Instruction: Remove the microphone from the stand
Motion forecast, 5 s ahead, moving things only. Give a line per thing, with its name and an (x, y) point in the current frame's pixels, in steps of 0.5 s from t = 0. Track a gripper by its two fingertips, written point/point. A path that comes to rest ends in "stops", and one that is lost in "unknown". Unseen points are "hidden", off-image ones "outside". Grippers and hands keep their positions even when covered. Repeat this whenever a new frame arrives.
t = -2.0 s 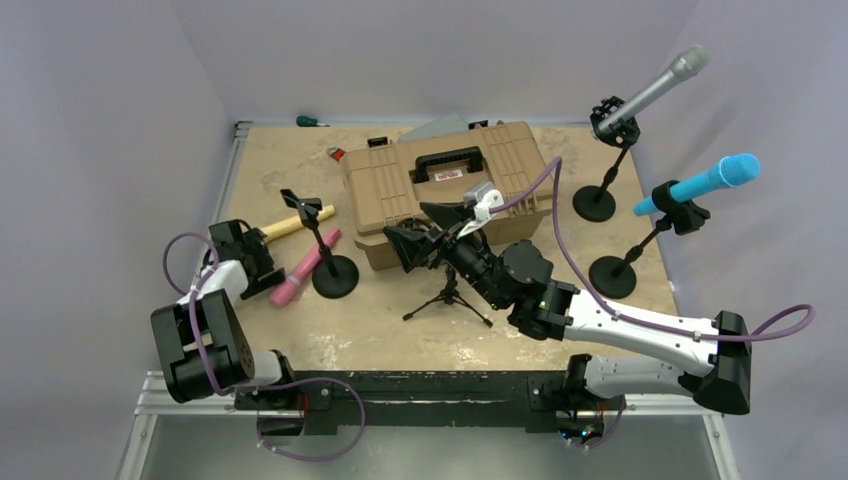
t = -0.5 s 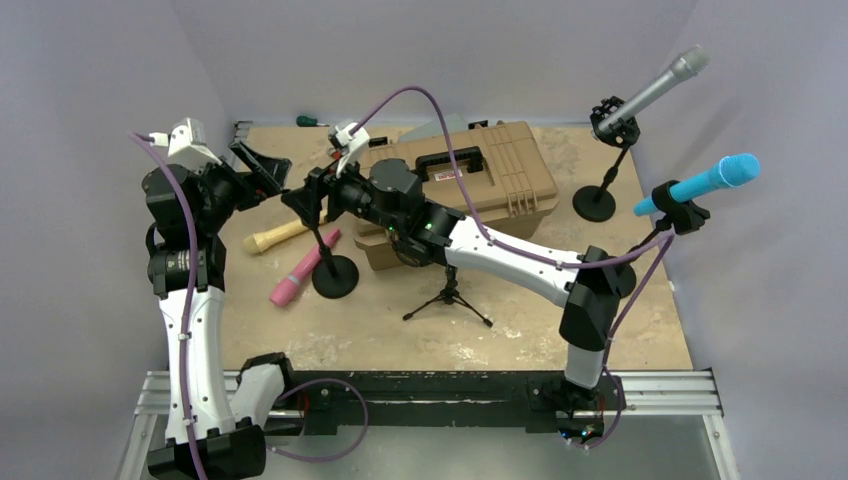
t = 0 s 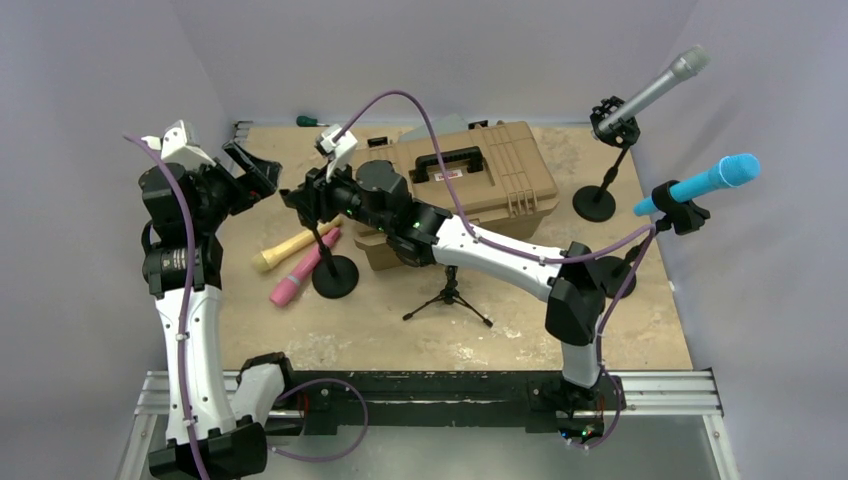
robot's left gripper: (244, 181)/(277, 165) (243, 183)/(275, 167) (243, 183)/(275, 167) (245, 182)/(277, 167) (273, 170)/(306, 164) (321, 172)/(349, 182) (344, 187)/(369, 207) (349, 196)/(373, 221) (356, 203)/(379, 229) stops
robot's right gripper: (288, 197)/(298, 189) (291, 206)/(300, 199) (298, 211)/(307, 203) (306, 231)/(317, 222) (315, 216)/(345, 193) (474, 207)/(516, 204) (573, 120)/(617, 142) (633, 67)/(669, 97) (643, 73)/(674, 102) (638, 77)/(665, 102) (643, 80)/(660, 97)

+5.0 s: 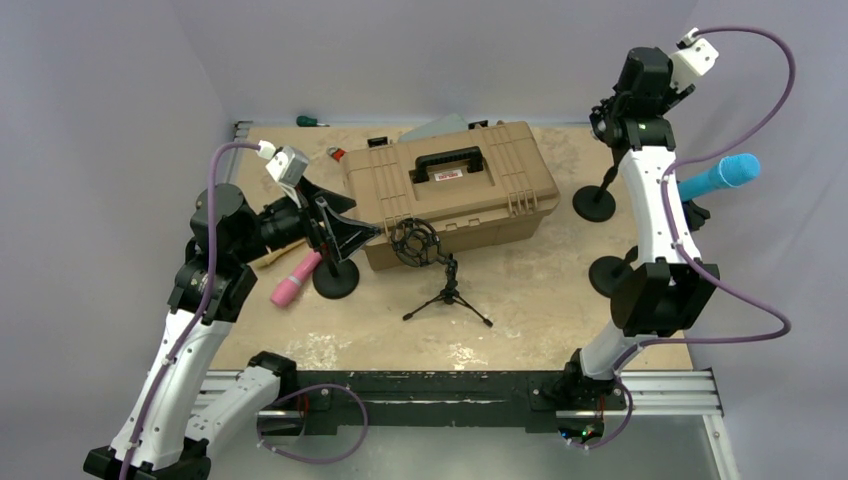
silver microphone: hidden (659, 72) (656, 63) (576, 80) (464, 131) (418, 171) (395, 193) (385, 205) (353, 200) (257, 165) (259, 189)
robot's left gripper: (356, 202)/(379, 227) (356, 202)/(380, 226) (357, 202)/(380, 226) (358, 201)/(381, 225) (371, 206)/(389, 223) (378, 193)/(405, 196) (358, 192)/(383, 191) (379, 190)/(398, 189) (368, 182)/(380, 181) (221, 141)/(231, 127) (250, 198)/(247, 184)
robot's right gripper: (644, 81)/(660, 97) (657, 76)/(668, 86) (659, 63)/(671, 73) (603, 37)/(618, 37) (443, 157)/(450, 145) (396, 191)/(406, 179) (386, 205)/(397, 193) (378, 212)/(388, 200) (365, 228)/(395, 194) (435, 208)/(471, 177) (461, 215)/(496, 191)

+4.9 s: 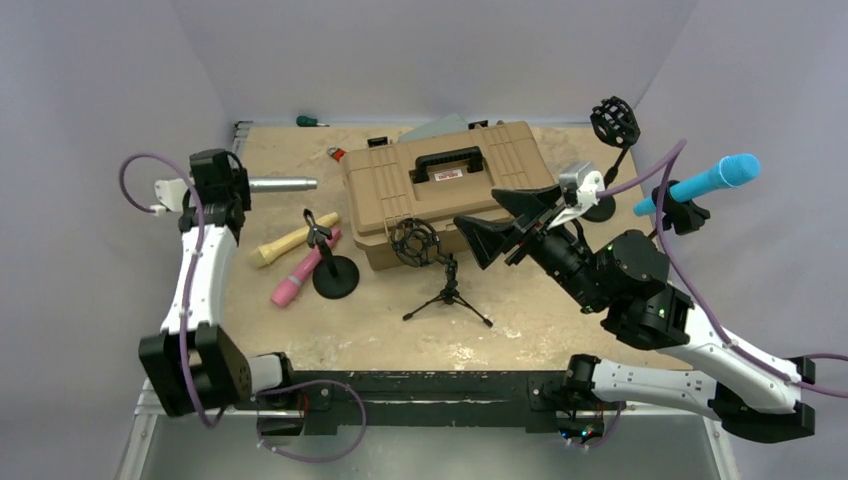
silver microphone: (254, 186) (275, 202) (278, 215) stops
robot's left gripper: (241, 189)/(239, 174) (267, 215)/(262, 202) (269, 230)/(265, 218) (274, 240)/(268, 220) (270, 235)/(264, 208) (256, 201)/(251, 167) (290, 143)/(317, 127) (318, 155)/(351, 158) (326, 157)/(360, 163) stops
robot's right gripper: (457, 215)/(492, 189) (461, 216)/(497, 193) (459, 219)/(496, 197) (462, 219)/(499, 198) (462, 219)/(498, 199) (463, 206)/(507, 193) (536, 115)/(585, 127) (615, 83)/(647, 94) (628, 95)/(663, 107) (621, 117)/(644, 124) (625, 117)/(640, 122)

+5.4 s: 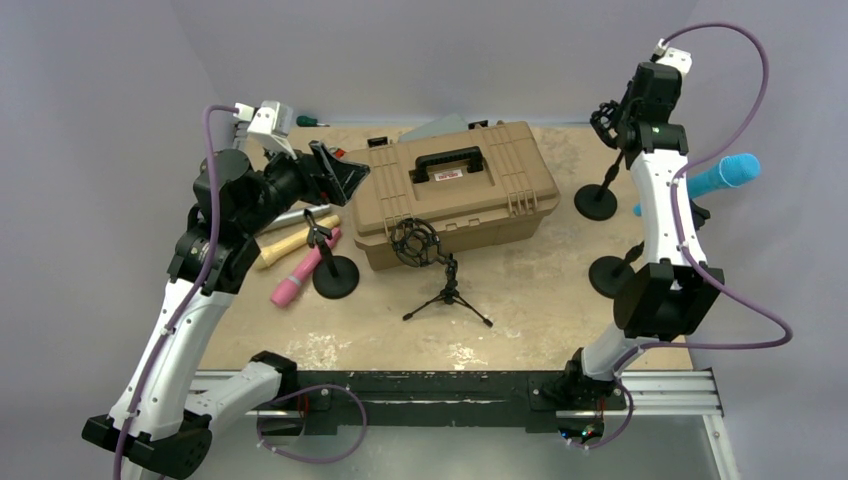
black round-base stand with shock mount: (607, 160) (605, 163) (604, 164) (604, 163) (603, 163) (604, 163) (601, 163) (603, 163) (603, 163) (600, 164) (589, 157)
robot's right gripper: (627, 118)/(639, 122) (617, 112)/(637, 119) (623, 90)/(647, 98) (643, 111)/(659, 117) (643, 124)/(651, 127) (644, 131)/(652, 134) (631, 121)/(651, 131) (633, 112)/(655, 121) (624, 124)/(643, 131) (614, 122)/(620, 124) (604, 114)/(607, 115)

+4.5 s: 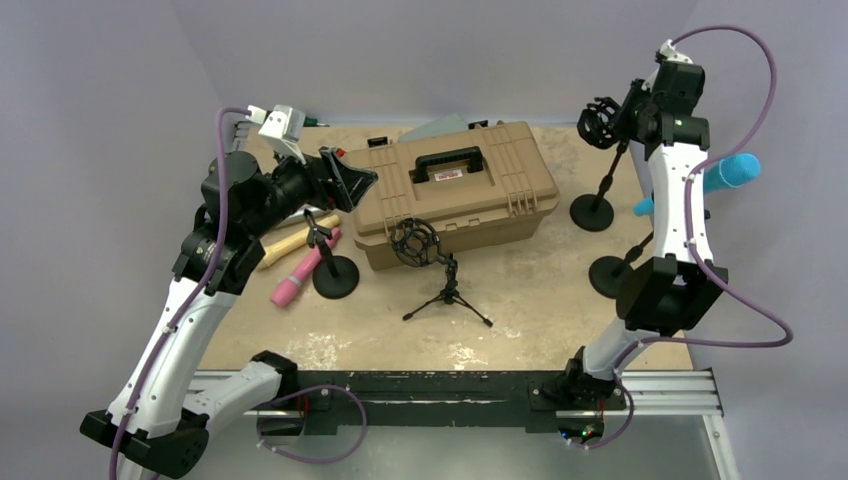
black round-base stand with shock mount: (600, 164) (589, 157) (577, 149) (568, 141) stops
robot's right gripper: (614, 122)/(620, 124) (604, 114)/(607, 115) (592, 100)/(595, 102) (577, 98)/(596, 106) (620, 87)/(635, 95) (598, 105)/(613, 113) (596, 104)/(612, 111) (591, 108)/(605, 115) (603, 95)/(617, 102) (601, 100)/(614, 106) (588, 104)/(600, 110)

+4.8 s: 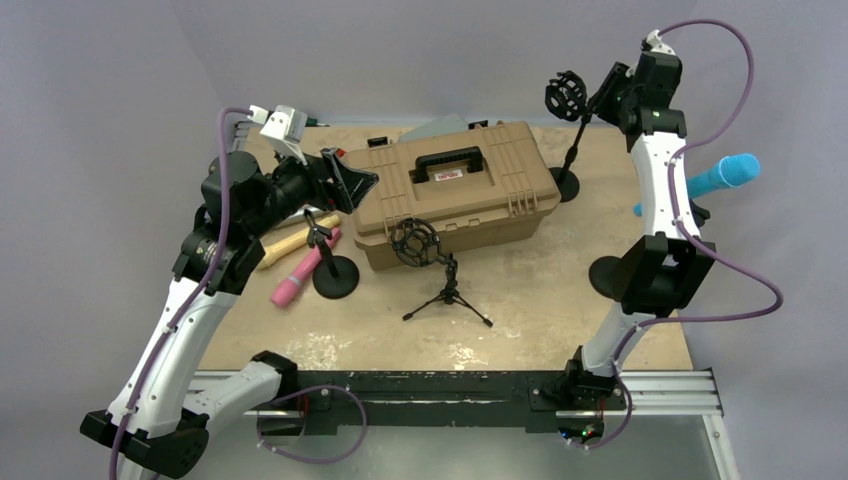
robot's right gripper: (591, 102)/(604, 108) (590, 105)/(601, 110) (591, 106)/(601, 111) (589, 129)/(599, 133) (590, 91)/(602, 97) (585, 98)/(594, 103) (584, 100)/(593, 104) (592, 87)/(601, 92) (587, 95)/(596, 100) (588, 98)/(597, 103) (585, 107)/(594, 112)

